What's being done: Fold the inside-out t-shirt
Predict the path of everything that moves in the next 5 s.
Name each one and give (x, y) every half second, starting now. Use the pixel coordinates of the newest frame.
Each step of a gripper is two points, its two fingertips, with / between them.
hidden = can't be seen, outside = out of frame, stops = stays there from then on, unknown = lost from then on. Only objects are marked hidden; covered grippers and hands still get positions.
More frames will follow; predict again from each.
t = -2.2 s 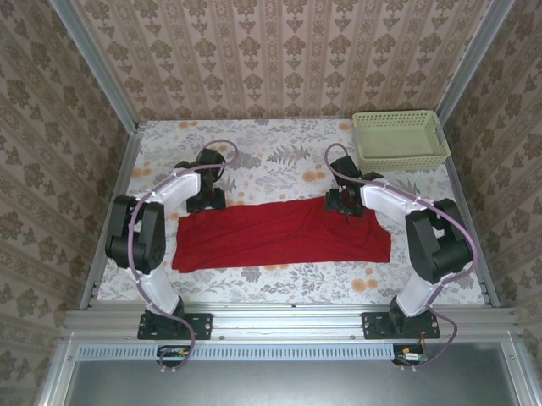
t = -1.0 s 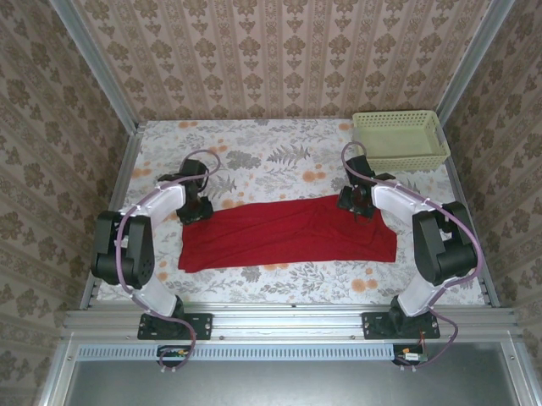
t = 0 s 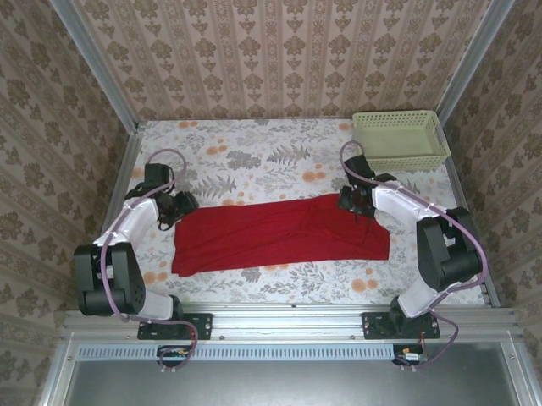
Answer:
red t-shirt: (282, 233) (280, 233) (278, 232) (276, 231) (276, 231) (276, 231) (271, 232) (296, 236) (295, 235) (286, 238) (271, 243)
robot's left gripper: (180, 214)/(193, 206) (176, 226)/(185, 218) (193, 207)/(204, 200) (184, 216)/(189, 208) (180, 215)/(193, 202) (183, 238)/(198, 222) (179, 238)/(195, 221) (184, 238)/(203, 223) (206, 243)/(222, 236) (217, 240)/(226, 237) (223, 245)/(230, 242)
robot's right gripper: (344, 204)/(359, 208) (349, 207)/(365, 213) (347, 192)/(365, 198) (352, 193)/(365, 200) (356, 188)/(380, 198) (350, 215)/(372, 223) (350, 216)/(350, 216) (381, 210)/(382, 210) (380, 189)/(381, 189) (321, 193)/(322, 193) (260, 214)/(261, 214)

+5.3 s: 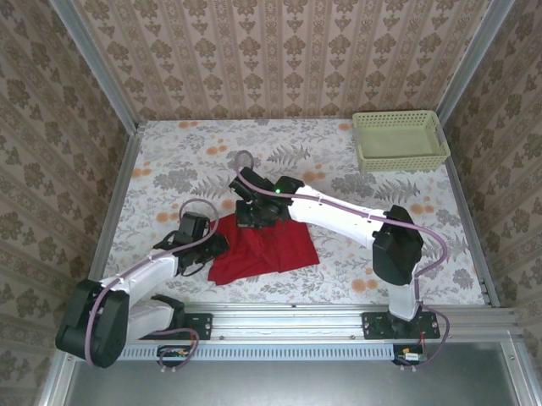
robot's left gripper: (217, 248)/(225, 244) (213, 249)/(221, 244) (190, 251)/(201, 243) (228, 225)/(243, 220) (198, 225)/(215, 216) (199, 234)/(210, 226) (219, 206)/(219, 206) (203, 213)/(215, 207) (224, 212)/(248, 209) (241, 220)/(252, 219) (210, 250)/(215, 248)
robot's right gripper: (244, 222)/(245, 222) (234, 230)/(235, 230) (225, 221)/(243, 219) (276, 216)/(290, 216) (274, 214)/(289, 213) (280, 211)/(301, 208) (292, 209)/(307, 208) (296, 209)/(312, 209) (298, 205)/(315, 205) (292, 212)/(310, 211) (293, 214)/(310, 213)

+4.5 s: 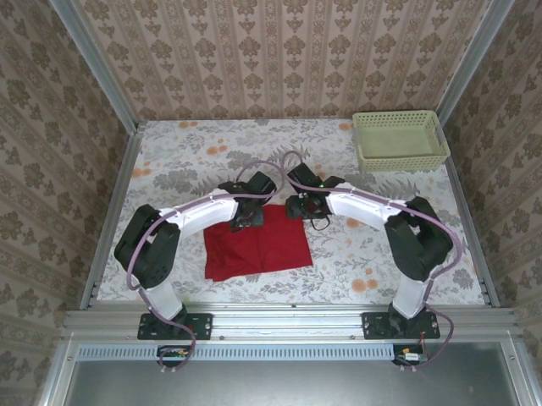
red t-shirt: (257, 240) (257, 241) (257, 240) (257, 239) (287, 227) (295, 226) (294, 226) (290, 229) (290, 230) (290, 231) (283, 223)
robot's left gripper: (241, 220)/(252, 219) (211, 248)/(215, 247) (204, 255)/(218, 249) (223, 259)/(232, 255) (252, 216)/(260, 214) (244, 202)/(260, 200) (256, 212)/(263, 211) (246, 195)/(261, 192) (254, 195)/(268, 192) (272, 194)/(278, 193) (255, 195)/(256, 195)
robot's right gripper: (293, 211)/(310, 211) (293, 214)/(310, 213) (284, 202)/(301, 201) (283, 212)/(298, 211) (318, 236)/(333, 241) (311, 218)/(329, 222) (309, 235)/(326, 237) (316, 211)/(336, 216) (309, 203)/(328, 207) (311, 204)/(320, 206) (302, 200)/(304, 201)

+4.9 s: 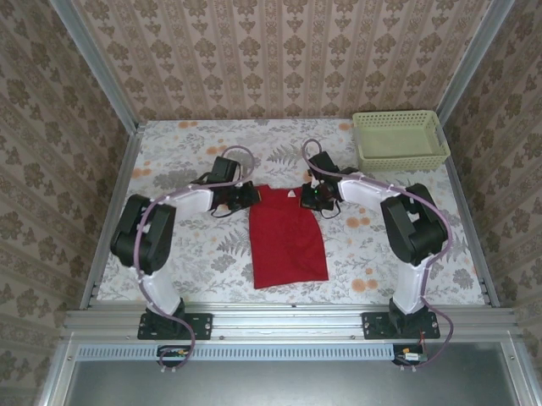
red t-shirt: (286, 237) (271, 170) (272, 205) (269, 216) (265, 215) (265, 216) (265, 214) (262, 208) (259, 201) (260, 192) (272, 172)
robot's left gripper: (257, 199)/(258, 199) (239, 142)/(240, 142) (249, 202)/(249, 202) (242, 215)/(243, 215) (233, 213)/(234, 213) (215, 202)/(229, 196) (232, 218)/(242, 214) (231, 226)/(247, 222) (227, 232)/(237, 228) (237, 208)/(244, 204) (225, 161)/(235, 156)
robot's right gripper: (304, 205)/(306, 205) (291, 144)/(293, 145) (295, 197)/(297, 197) (293, 204)/(294, 204) (282, 201)/(283, 201) (285, 191)/(304, 189) (284, 209)/(300, 208) (284, 207)/(305, 205) (271, 228)/(295, 222) (265, 203)/(288, 200) (269, 187)/(294, 181)

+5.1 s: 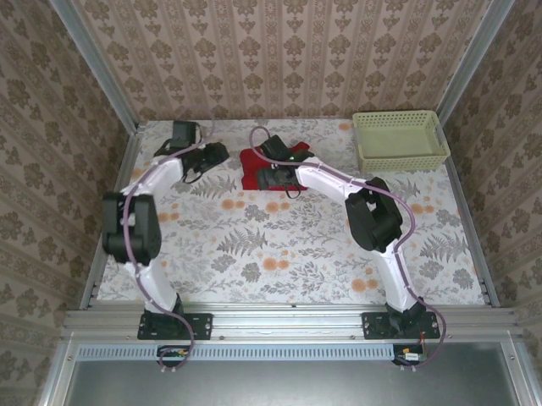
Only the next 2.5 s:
red t-shirt: (274, 168) (280, 155) (288, 145) stops
robot's left gripper: (216, 161)/(226, 155) (180, 187)/(194, 177) (165, 197)/(185, 184) (140, 206)/(169, 194) (160, 194)/(190, 192) (166, 194)/(195, 194)
robot's right gripper: (266, 181)/(291, 176) (272, 161)/(295, 158) (284, 140)/(309, 137) (331, 143)/(364, 138) (368, 195)/(398, 195) (363, 190)/(392, 190)

